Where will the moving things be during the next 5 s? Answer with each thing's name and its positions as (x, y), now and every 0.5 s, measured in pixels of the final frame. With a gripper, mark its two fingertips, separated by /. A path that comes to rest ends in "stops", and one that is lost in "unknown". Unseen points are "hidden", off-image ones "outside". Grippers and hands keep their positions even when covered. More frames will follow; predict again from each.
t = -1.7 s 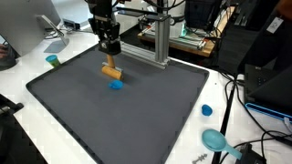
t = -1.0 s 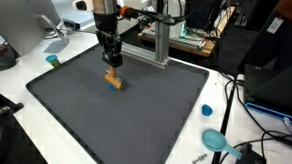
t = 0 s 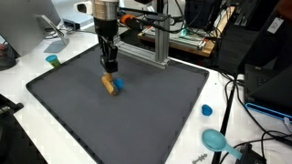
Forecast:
wooden roller with black mount: (109, 77) (90, 70) (86, 57) (104, 59) (114, 66) (113, 65) (113, 65) (116, 68) (118, 72) (118, 74) (116, 74)
gripper: (106, 61)/(110, 66) (89, 55)/(91, 60) (73, 23)/(80, 27) (100, 39)/(112, 41) (105, 49)/(116, 49) (105, 49)/(116, 48) (104, 48)/(114, 45) (108, 53)/(117, 50) (113, 60)/(121, 56) (107, 60)/(115, 55) (107, 63)/(115, 58)

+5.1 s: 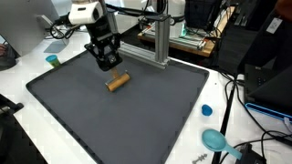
wooden roller with black mount: (115, 74) (115, 75) (115, 76) (114, 76) (114, 76) (113, 76) (113, 75) (109, 73) (106, 69) (109, 68) (110, 67)
gripper: (107, 64)/(115, 59) (107, 65)/(115, 60) (107, 66)/(115, 61) (107, 66)/(115, 61) (107, 66)/(115, 62) (108, 66)/(116, 62) (108, 66)/(116, 61) (107, 65)/(115, 60) (99, 62)/(107, 58) (100, 57)/(109, 52) (99, 58)/(108, 54)

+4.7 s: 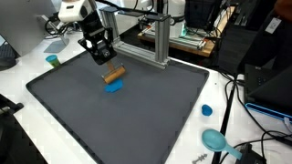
wooden roller with black mount: (110, 67) (109, 67) (108, 68) (108, 70) (101, 71) (100, 69) (104, 69) (110, 72) (110, 70) (105, 59) (93, 33)
gripper: (101, 58)/(109, 53) (99, 58)/(107, 54) (99, 58)/(107, 54) (99, 61)/(108, 57) (95, 62)/(105, 58) (84, 53)/(95, 51) (97, 59)/(107, 56) (102, 62)/(111, 59) (102, 62)/(111, 59) (96, 54)/(106, 51) (77, 11)/(89, 9)

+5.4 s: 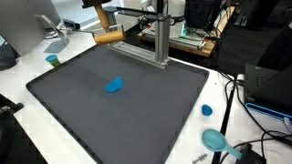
wooden roller with black mount: (105, 24) (105, 25) (107, 24) (116, 19) (127, 14) (132, 20) (136, 18) (140, 16) (142, 20) (144, 21) (146, 20)
gripper: (88, 1)/outside (89, 5)/(100, 2) (92, 6)/(102, 4) outside outside outside outside/(133, 0) outside (135, 0)/(144, 1) (135, 2)/(144, 3) (140, 2)/(148, 2)

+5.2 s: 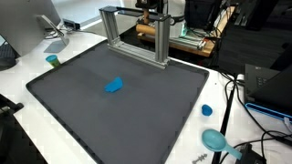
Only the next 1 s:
gripper: (139, 1)/(150, 2) outside outside

